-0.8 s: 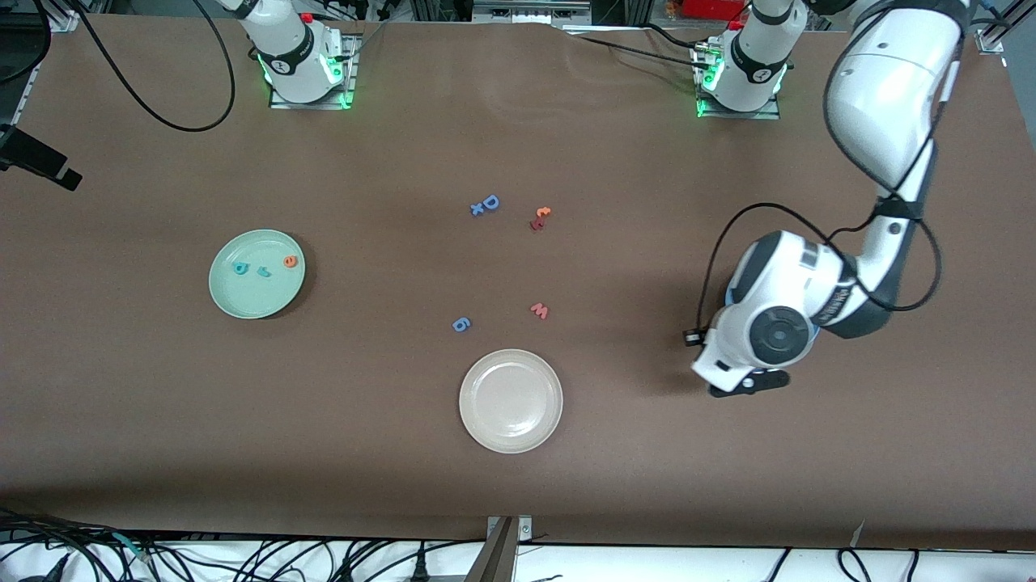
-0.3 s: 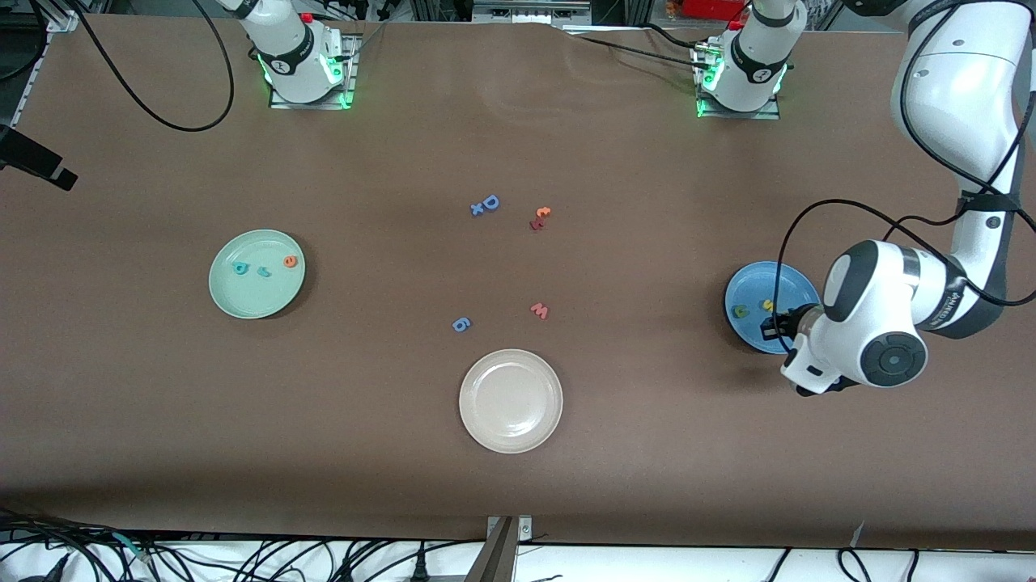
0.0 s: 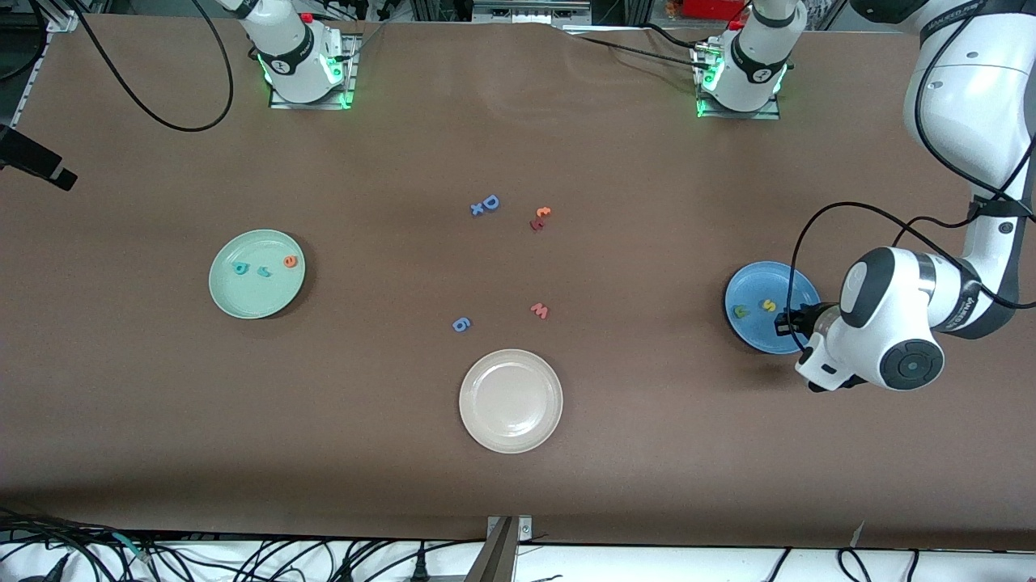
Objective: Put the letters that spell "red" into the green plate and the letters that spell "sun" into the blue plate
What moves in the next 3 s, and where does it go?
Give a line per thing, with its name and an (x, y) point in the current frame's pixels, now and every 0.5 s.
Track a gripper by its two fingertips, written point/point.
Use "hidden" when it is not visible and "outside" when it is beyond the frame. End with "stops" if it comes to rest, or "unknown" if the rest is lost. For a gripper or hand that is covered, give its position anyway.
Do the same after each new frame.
robot's left gripper: (786, 312)/(801, 308) (793, 311)/(835, 300) (835, 314)/(883, 300) (861, 316)/(910, 304) (851, 281)/(901, 270) (884, 241)/(942, 229) (907, 201)/(970, 194)

